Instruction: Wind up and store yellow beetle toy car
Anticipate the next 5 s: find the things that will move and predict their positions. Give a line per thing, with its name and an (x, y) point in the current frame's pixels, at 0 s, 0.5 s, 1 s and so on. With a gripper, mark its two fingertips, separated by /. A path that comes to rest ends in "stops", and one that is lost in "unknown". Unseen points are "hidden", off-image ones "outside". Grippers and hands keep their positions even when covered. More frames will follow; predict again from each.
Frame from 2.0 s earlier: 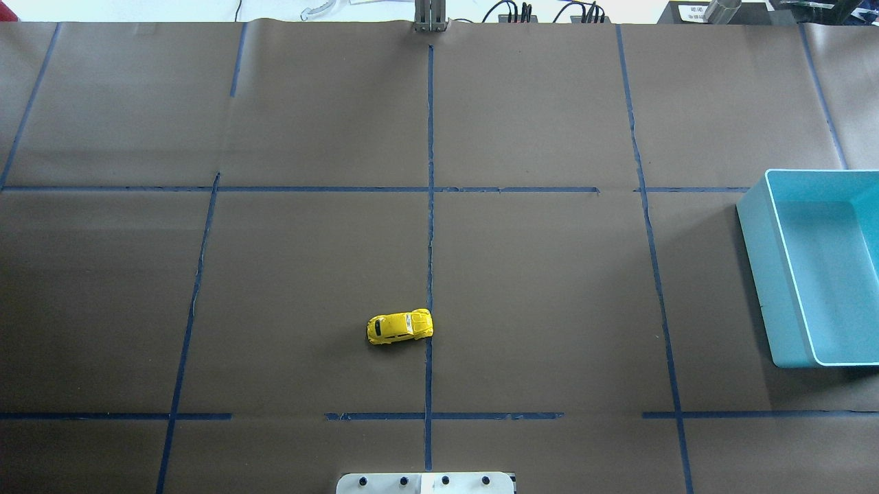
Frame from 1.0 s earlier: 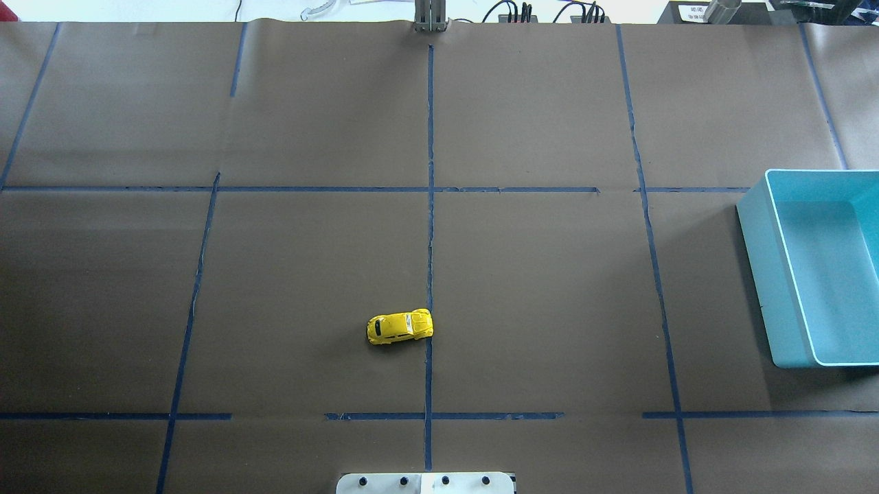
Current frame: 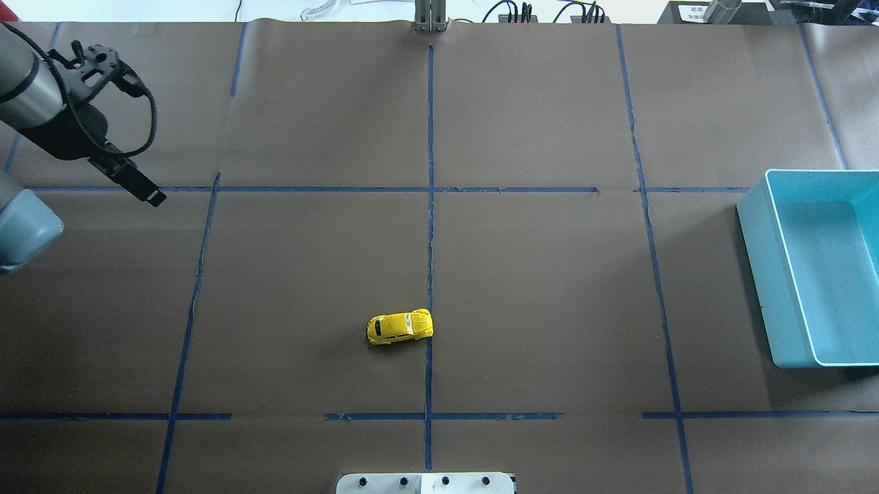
yellow beetle toy car: (400, 327) (400, 327) (400, 327) (400, 327) (400, 327) hidden hidden hidden hidden hidden (448, 269)
robot's left gripper: (124, 171)/(159, 201) (247, 204)/(271, 244) (356, 262)/(373, 313) (428, 258)/(442, 313) (427, 268)/(428, 323) (413, 280)/(417, 332) (414, 302)/(419, 351) (412, 303)/(415, 344) (426, 289)/(427, 317) (452, 253)/(451, 281) (461, 253)/(460, 281)

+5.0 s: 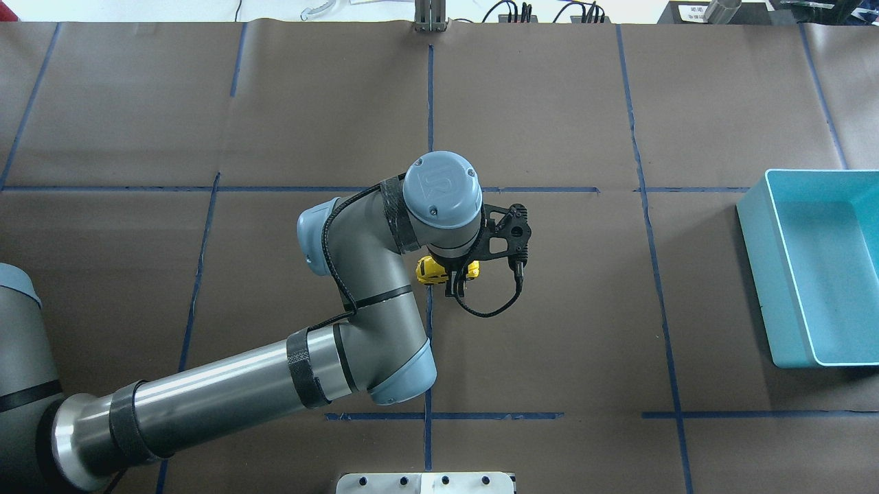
yellow beetle toy car: (448, 269) (450, 268) (446, 269) (439, 270) (434, 273) (418, 273) (401, 273) (388, 275) (371, 279) (358, 279) (342, 280)
robot's left gripper: (461, 253)/(460, 281) (464, 252)/(462, 280) (460, 254)/(459, 281) (455, 256)/(453, 282) (449, 259)/(447, 286) (438, 260)/(436, 286) (418, 259)/(416, 285) (403, 263)/(400, 289) (387, 265)/(384, 291) (373, 267)/(370, 293) (360, 268)/(355, 294)

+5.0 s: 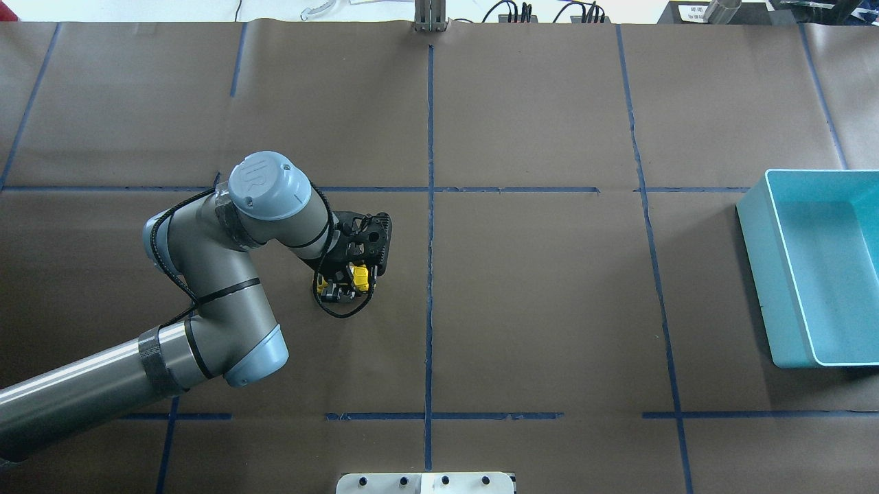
yellow beetle toy car: (342, 280) (335, 280) (354, 280) (424, 280) (648, 281) (706, 281) (724, 280) stops
robot's left gripper: (360, 268)/(355, 294) (352, 268)/(346, 294) (352, 258)/(340, 303) (350, 256)/(339, 303) (331, 242)/(322, 288) (287, 199)/(283, 244) (231, 165)/(234, 208) (132, 139)/(143, 179) outside outside outside
robot's right gripper: outside outside outside outside outside outside outside outside outside (843, 177)/outside (741, 247)/(768, 209)

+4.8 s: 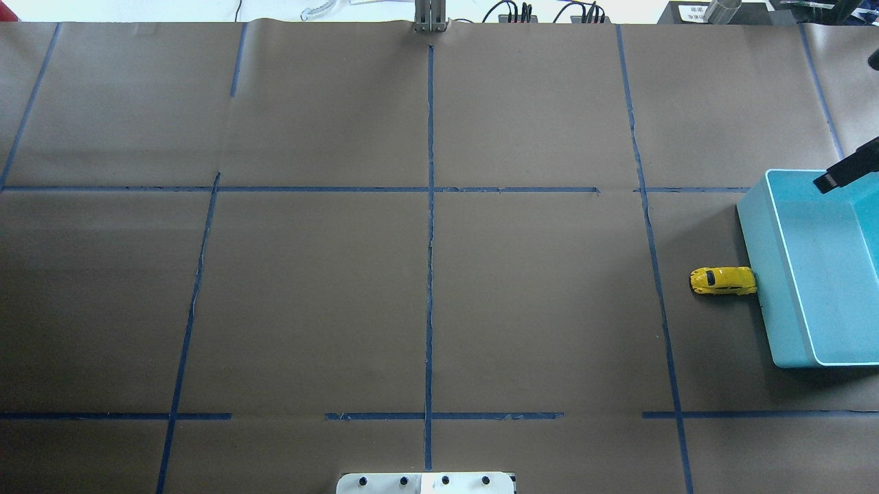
yellow beetle toy car: (724, 280) (724, 280) (724, 280) (724, 280) (724, 280) (724, 280) (731, 268) (743, 251) (788, 264) (834, 277) (878, 290)
robot's right gripper: (773, 220)/(807, 188) (709, 274)/(719, 228) (718, 306)/(712, 258) (725, 308)/(717, 259) (724, 309)/(715, 261) (712, 310)/(702, 262) (707, 298)/(701, 267) (720, 273)/(716, 246) (768, 266)/(764, 234) (857, 291)/(848, 260) (865, 306)/(857, 277)

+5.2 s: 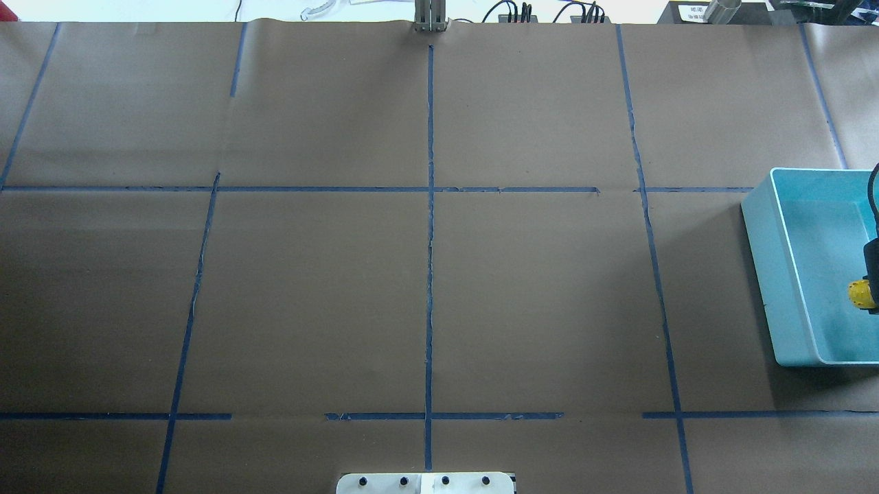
yellow beetle toy car: (878, 295) (862, 298) (835, 295) stops
robot's right gripper: (861, 309)/(854, 281) (839, 314)/(833, 287) (814, 311)/(808, 285) (811, 313)/(804, 280) (848, 326)/(838, 274) outside outside outside outside outside outside

